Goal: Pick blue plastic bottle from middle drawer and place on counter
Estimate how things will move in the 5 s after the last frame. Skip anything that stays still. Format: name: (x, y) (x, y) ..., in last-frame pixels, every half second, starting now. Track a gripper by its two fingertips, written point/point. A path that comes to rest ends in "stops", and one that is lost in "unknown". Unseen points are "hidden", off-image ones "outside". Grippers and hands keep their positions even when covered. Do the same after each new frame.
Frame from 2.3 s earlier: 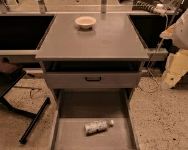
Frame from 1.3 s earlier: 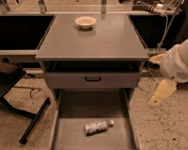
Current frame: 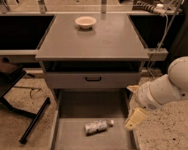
robot gripper: (127, 129)/(127, 87) (118, 132)/(119, 93) (110, 135)/(112, 99) (102, 137)/(105, 103) (95, 136)/(98, 103) (96, 134)/(99, 104) (97, 133)/(99, 104) (97, 134)/(100, 106) (98, 135)/(101, 109) (99, 137)/(101, 111) (98, 139)/(99, 113)

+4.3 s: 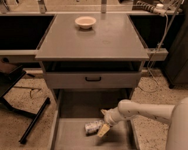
plastic bottle with blue label: (98, 126) (98, 126) (98, 127) (97, 127) (96, 125) (88, 117) (78, 100) (72, 84) (72, 81) (78, 61) (85, 42)
robot gripper: (99, 136)/(101, 110) (98, 138)/(100, 112) (97, 136)/(98, 116) (95, 133)/(97, 119) (93, 130)/(95, 118) (86, 122)/(87, 110) (76, 105)/(77, 92) (69, 90)/(71, 76) (69, 86)/(71, 72) (75, 67)/(77, 53) (81, 47)/(83, 33)

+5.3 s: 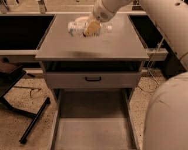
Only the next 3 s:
plastic bottle with blue label: (88, 29) (91, 24) (93, 29) (94, 38) stops
robot gripper: (85, 34)/(86, 23) (86, 28)/(88, 18) (88, 32)/(90, 23) (89, 41)/(91, 32) (89, 41)/(91, 32) (89, 42)/(91, 32) (90, 44)/(92, 30)

